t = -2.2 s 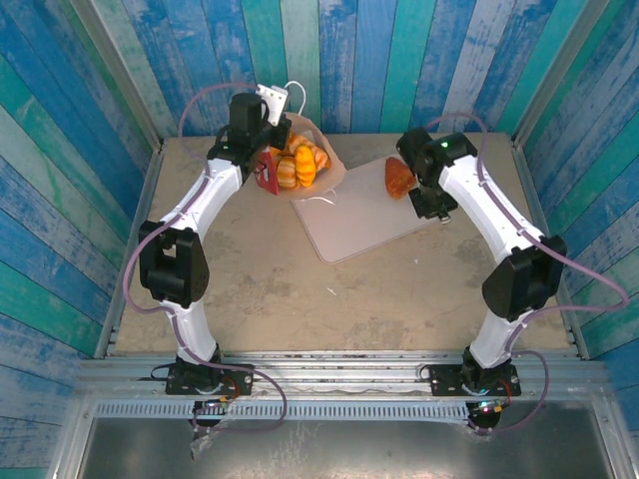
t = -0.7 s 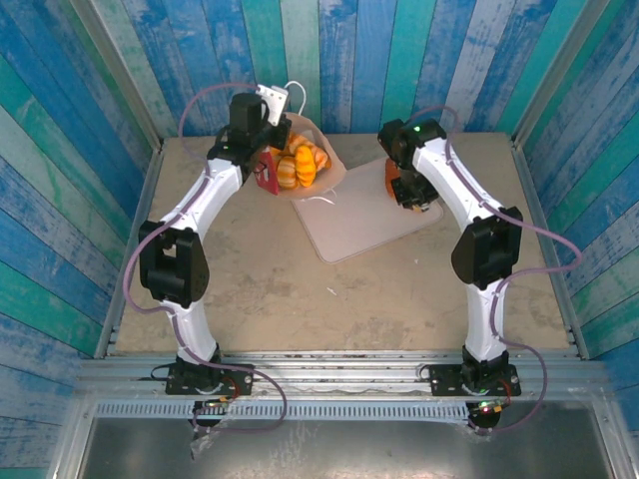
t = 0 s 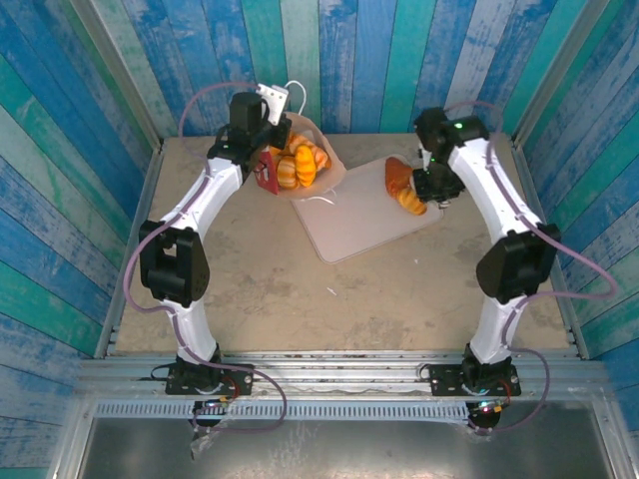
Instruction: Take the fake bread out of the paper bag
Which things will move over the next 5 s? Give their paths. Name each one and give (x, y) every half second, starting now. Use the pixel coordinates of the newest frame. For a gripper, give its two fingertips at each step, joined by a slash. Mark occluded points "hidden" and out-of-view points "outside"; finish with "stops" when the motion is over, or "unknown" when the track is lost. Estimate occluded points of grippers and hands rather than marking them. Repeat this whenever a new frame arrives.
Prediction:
small striped oval roll: (410, 201) (410, 201) (410, 202) (414, 202) (418, 204) (420, 206) stops
robot's right gripper: (423, 201)/(439, 199) (430, 211)/(445, 212) (426, 211)/(441, 212) (428, 214)/(438, 214) (435, 211)/(444, 211) (432, 216)/(444, 217) (431, 210)/(445, 211) (426, 192)/(439, 194) (364, 162)/(378, 159) (337, 181)/(350, 176) (333, 178)/(347, 173)

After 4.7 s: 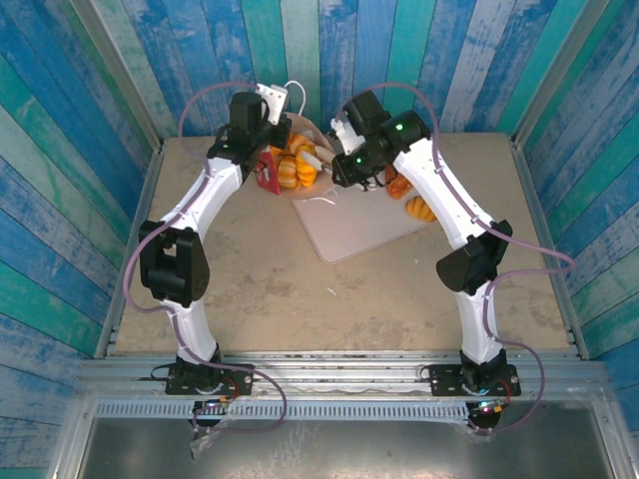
yellow ridged bread roll: (306, 166) (307, 166) (307, 166) (307, 166) (307, 151) (313, 144) (348, 125) (357, 137) (358, 158) (359, 174) (361, 174)
robot's right gripper: (334, 180)/(348, 175) (332, 179)/(346, 174) (329, 178)/(344, 172) (330, 177)/(340, 173) (331, 167)/(340, 164) (340, 163)/(349, 160) (375, 156)/(385, 155) (409, 164)/(418, 166) (389, 186)/(396, 190) (378, 184)/(385, 188) (379, 187)/(389, 192)

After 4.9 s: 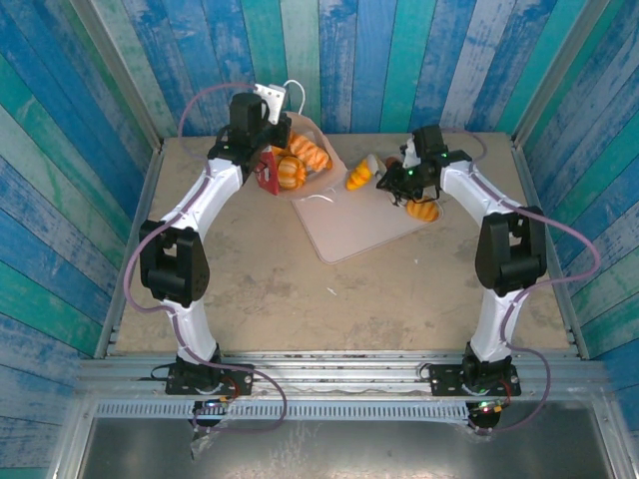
robot's left gripper: (285, 116)/(285, 116) (285, 116)/(285, 116) (285, 116)/(285, 116) (286, 116)/(286, 117) (286, 117)/(286, 117) (286, 117)/(286, 117) (286, 117)/(286, 117) (288, 118)/(288, 118) (296, 121)/(296, 121) stops
robot's right gripper: (378, 186)/(388, 191) (384, 182)/(395, 188) (389, 179)/(400, 184) (392, 176)/(403, 180) (373, 162)/(386, 163) (339, 170)/(353, 165) (333, 191)/(347, 187) (340, 189)/(354, 189) (338, 185)/(352, 186) (337, 181)/(350, 183) (336, 179)/(350, 181)

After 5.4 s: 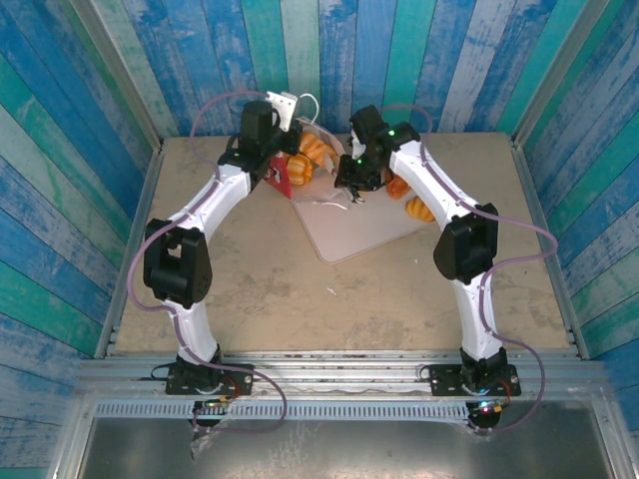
pale twisted bread: (318, 150) (317, 149) (316, 147) (316, 146) (316, 154) (325, 158) (357, 153) (379, 165) (391, 190) (394, 208) (394, 214)
robot's right gripper: (337, 185)/(349, 188) (335, 184)/(349, 187) (335, 185)/(343, 186) (334, 183)/(341, 185) (339, 191)/(347, 192) (354, 200)/(362, 201) (380, 202)/(388, 203) (416, 214)/(424, 217) (413, 233)/(419, 237) (410, 238)/(417, 242) (414, 244)/(422, 247)

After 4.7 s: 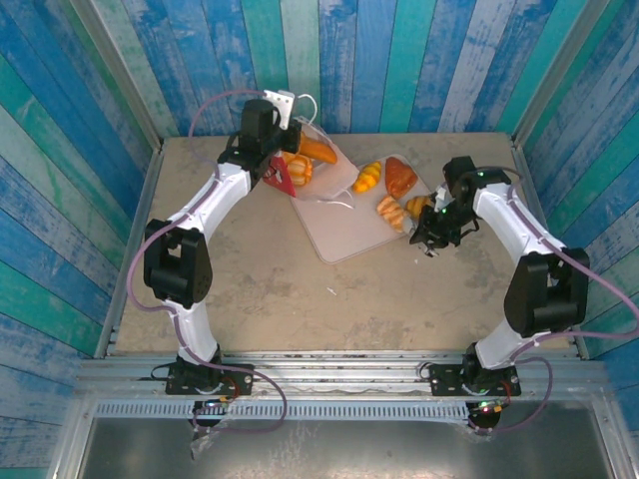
robot's right gripper: (412, 242)/(419, 246) (414, 243)/(424, 247) (417, 234)/(428, 239) (422, 230)/(434, 235) (420, 208)/(431, 213) (373, 185)/(385, 188) (333, 185)/(343, 189) (317, 177)/(328, 183) (310, 174)/(321, 181) (306, 171)/(317, 178) (306, 174)/(314, 179)

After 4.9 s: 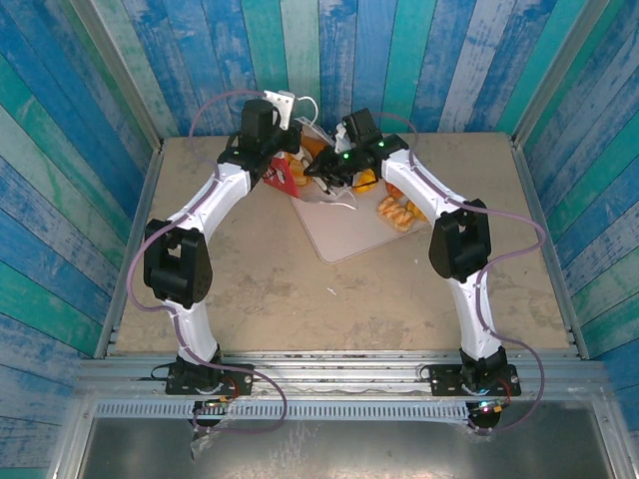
large orange croissant: (290, 153) (295, 155) (305, 161) (314, 166) (316, 171) (315, 175) (353, 154) (370, 183) (369, 202) (365, 204) (363, 203)
robot's right gripper: (305, 174)/(314, 179) (311, 175)/(319, 179) (321, 176)/(329, 179) (338, 187)/(346, 189) (341, 198)/(349, 199) (348, 203)/(356, 203) (387, 193)/(395, 194) (397, 209)/(405, 211) (389, 219)/(397, 222) (383, 220)/(391, 223) (381, 219)/(388, 223)

